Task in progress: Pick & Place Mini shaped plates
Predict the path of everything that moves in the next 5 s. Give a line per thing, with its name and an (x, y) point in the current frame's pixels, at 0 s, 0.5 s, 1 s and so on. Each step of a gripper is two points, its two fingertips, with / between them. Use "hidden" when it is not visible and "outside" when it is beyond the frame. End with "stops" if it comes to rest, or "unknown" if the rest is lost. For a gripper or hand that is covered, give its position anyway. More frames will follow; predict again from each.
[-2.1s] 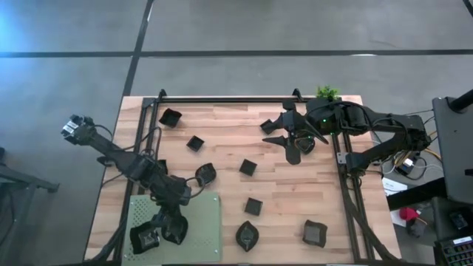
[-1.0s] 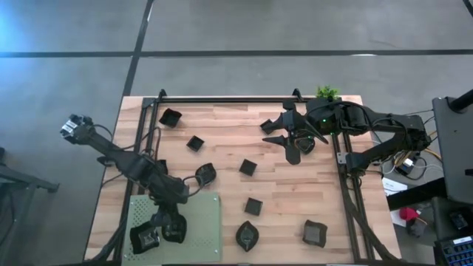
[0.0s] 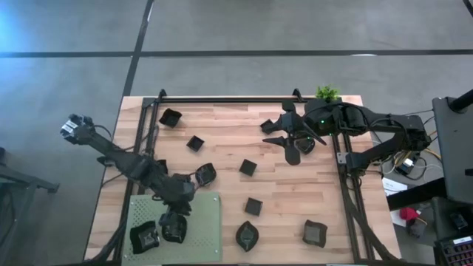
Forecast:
black square dish: (248, 168) (248, 168) (248, 168) (248, 168) (248, 168) (248, 168) (248, 168) (248, 167) (245, 163) (239, 156) (234, 148)
robot's left gripper: (189, 212)/(188, 215) (188, 216)/(187, 219) (203, 196)/(202, 199) (205, 177)/(206, 181) (206, 175)/(206, 179) (206, 175)/(206, 179) (206, 175)/(206, 179) (206, 175)/(206, 179) (206, 175)/(206, 179) (206, 175)/(206, 179) (208, 156)/(209, 160)
robot's right gripper: (263, 140)/(263, 133) (263, 140)/(263, 133) (263, 145)/(263, 138) (258, 162)/(258, 156) (253, 165)/(254, 160) (249, 161)/(251, 157) (250, 162)/(251, 158) (250, 163)/(251, 160) (250, 164)/(250, 163) (246, 156)/(246, 156) (238, 141)/(238, 141)

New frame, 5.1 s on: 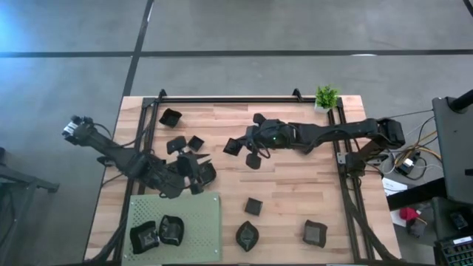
black square dish: (233, 147) (230, 145) (228, 144) (227, 143) (226, 143) (226, 143) (226, 143) (226, 143) (226, 154) (214, 183) (202, 211)
robot's left gripper: (209, 155)/(211, 158) (214, 146)/(216, 149) (219, 141)/(221, 144) (220, 138)/(221, 140) (220, 138)/(220, 139) (220, 139)/(220, 139) (220, 139)/(220, 139) (220, 139)/(220, 139) (221, 150)/(221, 150) (206, 187)/(206, 187) (197, 214)/(197, 214)
robot's right gripper: (236, 140)/(236, 140) (232, 138)/(232, 138) (231, 138)/(231, 138) (231, 137)/(231, 137) (231, 137)/(231, 137) (231, 137)/(231, 137) (230, 140)/(231, 134) (233, 145)/(234, 136) (248, 152)/(249, 142) (256, 156)/(256, 146) (257, 157)/(257, 147)

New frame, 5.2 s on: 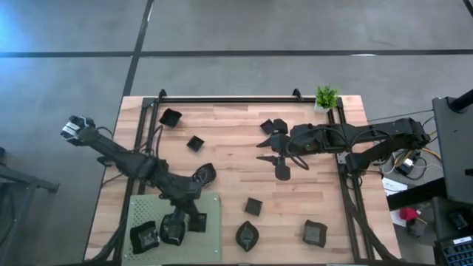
robot's left gripper: (197, 215)/(197, 215) (197, 216)/(197, 216) (198, 214)/(198, 216) (198, 214)/(198, 216) (198, 216)/(197, 218) (200, 213)/(199, 216) (208, 179)/(208, 182) (202, 157)/(203, 159) (197, 160)/(199, 162) (201, 163)/(202, 165) (201, 166)/(202, 168)
robot's right gripper: (257, 157)/(257, 147) (257, 157)/(257, 147) (257, 157)/(257, 147) (257, 157)/(257, 147) (257, 157)/(257, 147) (257, 157)/(257, 147) (265, 151)/(265, 141) (278, 146)/(278, 136) stops

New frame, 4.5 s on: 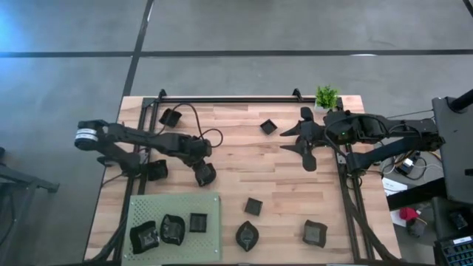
black leaf-shaped dish: (205, 174) (205, 174) (206, 175) (209, 172) (209, 171) (202, 166) (190, 177) (178, 188) (171, 200) (170, 213) (170, 226)
robot's left gripper: (201, 163)/(202, 165) (201, 166)/(202, 168) (203, 169)/(203, 169) (205, 165)/(205, 165) (205, 162)/(205, 162) (199, 158)/(199, 158) (182, 160)/(182, 160) (179, 168)/(179, 168) (172, 197)/(172, 197) (175, 221)/(175, 221) (177, 222)/(177, 222)

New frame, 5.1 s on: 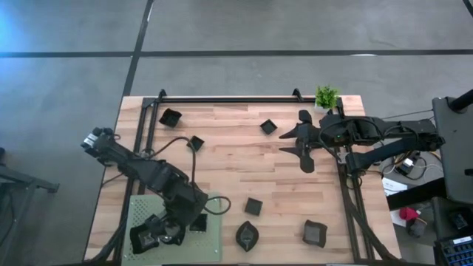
robot's right gripper: (279, 149)/(279, 139) (279, 149)/(279, 139) (281, 159)/(279, 149) (285, 168)/(281, 159) stops

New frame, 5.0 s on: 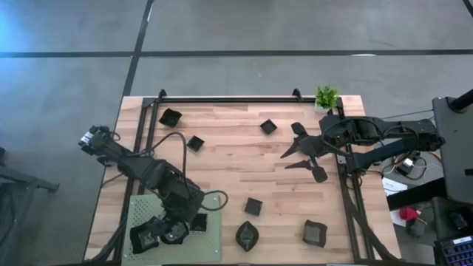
robot's left gripper: (181, 219)/(177, 224) (183, 221)/(179, 226) (187, 220)/(183, 226) (191, 213)/(188, 219) (201, 203)/(198, 209) (207, 189)/(206, 196) (205, 181)/(205, 188) (197, 156)/(199, 162) (191, 142)/(195, 147) (187, 126)/(192, 129) (169, 118)/(175, 119)

